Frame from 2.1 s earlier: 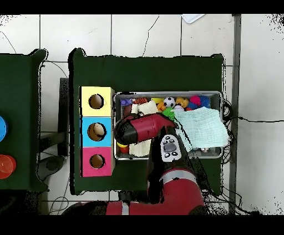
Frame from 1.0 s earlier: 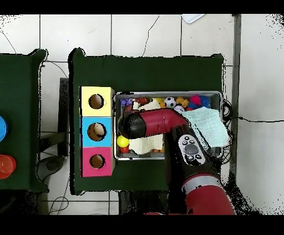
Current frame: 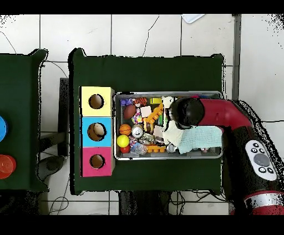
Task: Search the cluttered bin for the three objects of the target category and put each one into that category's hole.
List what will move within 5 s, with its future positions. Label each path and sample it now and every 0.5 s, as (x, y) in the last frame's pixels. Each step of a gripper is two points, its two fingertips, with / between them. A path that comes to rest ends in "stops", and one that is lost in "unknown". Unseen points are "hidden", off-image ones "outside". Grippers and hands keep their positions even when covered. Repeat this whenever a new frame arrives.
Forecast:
yellow ball: (123, 141) (123, 141) (123, 141) (123, 141) hidden hidden (123, 141) (123, 138) (123, 134) stops
red ball: (125, 149) (125, 149) (125, 149) (125, 149) hidden hidden hidden (123, 147) (125, 142) hidden hidden
small orange basketball: (125, 130) (125, 130) (125, 130) (125, 130) hidden (125, 130) (125, 129) (123, 125) (124, 122) stops
crushed silver can: (137, 131) (137, 131) (137, 131) (137, 131) hidden (137, 131) (137, 130) (133, 125) (132, 122) stops
gripper: (175, 111)/(175, 111) (179, 114)/(179, 114) (161, 112)/(169, 109) (149, 116)/(157, 112) (124, 132)/(132, 127) (121, 142)/(129, 138) (136, 150)/(144, 147) (137, 139)/(144, 137) (139, 136)/(139, 136) (136, 154)/(136, 154) (133, 160)/(133, 160)

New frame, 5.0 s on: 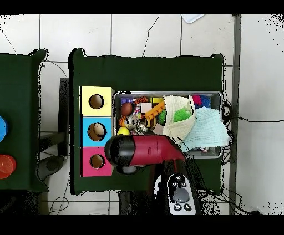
gripper: (133, 161)/(133, 161) (127, 138)/(136, 136) (127, 138)/(136, 136) (131, 147)/(139, 145) (139, 145)/(145, 143) (143, 143)/(146, 142) (136, 151)/(139, 150) (122, 160)/(122, 160) (108, 146)/(108, 146) (93, 140)/(93, 140) (94, 129)/(94, 129)

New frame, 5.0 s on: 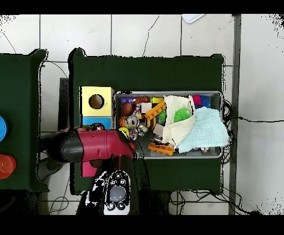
gripper: (93, 130)/(93, 130) (93, 131)/(102, 129) (94, 135)/(103, 132) (96, 136)/(100, 135) (99, 135)/(99, 135) (97, 141)/(97, 141) (97, 154)/(97, 154) (95, 164)/(95, 164) (98, 173)/(98, 173) stops

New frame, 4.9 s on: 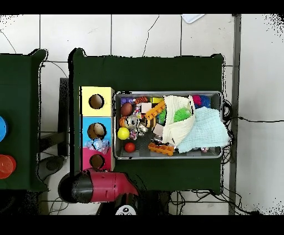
crumpled clear blue plastic: (98, 145) (98, 145) (98, 145) (98, 145) (98, 142) (98, 138) (98, 135) (98, 133) (98, 133) hidden (99, 129)
gripper: (100, 172)/(100, 172) (100, 172)/(100, 172) (96, 163)/(96, 163) (95, 151)/(95, 151) (96, 146)/(96, 146) (99, 139)/(99, 139) (99, 136)/(99, 136) (99, 135)/(99, 135) (98, 136)/(98, 136) (92, 157)/(92, 157) (114, 134)/(114, 134)

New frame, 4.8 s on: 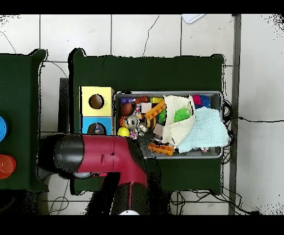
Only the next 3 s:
gripper: (96, 154)/(96, 154) (136, 121)/(136, 121) (175, 125)/(182, 124) (176, 123)/(184, 121) (168, 117)/(177, 114) (179, 112)/(187, 108) (187, 109)/(195, 105)

